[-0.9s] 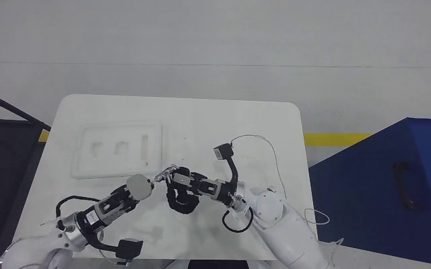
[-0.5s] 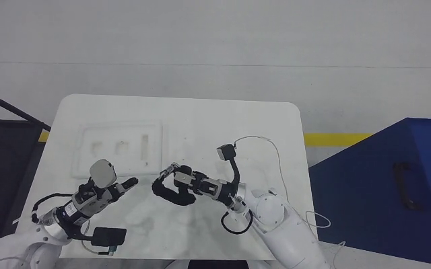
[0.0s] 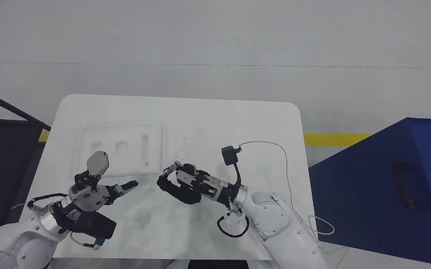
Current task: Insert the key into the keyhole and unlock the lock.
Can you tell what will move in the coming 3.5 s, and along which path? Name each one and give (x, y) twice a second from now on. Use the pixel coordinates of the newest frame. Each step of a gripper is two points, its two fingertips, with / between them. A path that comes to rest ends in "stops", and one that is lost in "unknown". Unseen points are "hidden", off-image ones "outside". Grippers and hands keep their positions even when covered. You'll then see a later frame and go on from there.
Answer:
black fabric-covered chain lock: (181, 185) (177, 186) (180, 187) (182, 187) (185, 188) (192, 183) (200, 179) (204, 177)
silver keys on a ring: (172, 169) (168, 174) (172, 172) (177, 170) (182, 168) (192, 166) (202, 164) (208, 163)
robot's left gripper: (103, 153)/(137, 184) (116, 152)/(144, 203) (147, 165)/(162, 209) (162, 183)/(163, 183) (159, 185)/(159, 186) (182, 168)/(182, 168) (172, 145)/(186, 172) (125, 127)/(140, 165)
robot's right gripper: (176, 173)/(177, 173) (172, 178)/(173, 177) (170, 180)/(170, 179) (172, 179)/(172, 178) (186, 167)/(186, 167) (222, 149)/(222, 149) (221, 154)/(221, 154) (217, 159)/(217, 159)

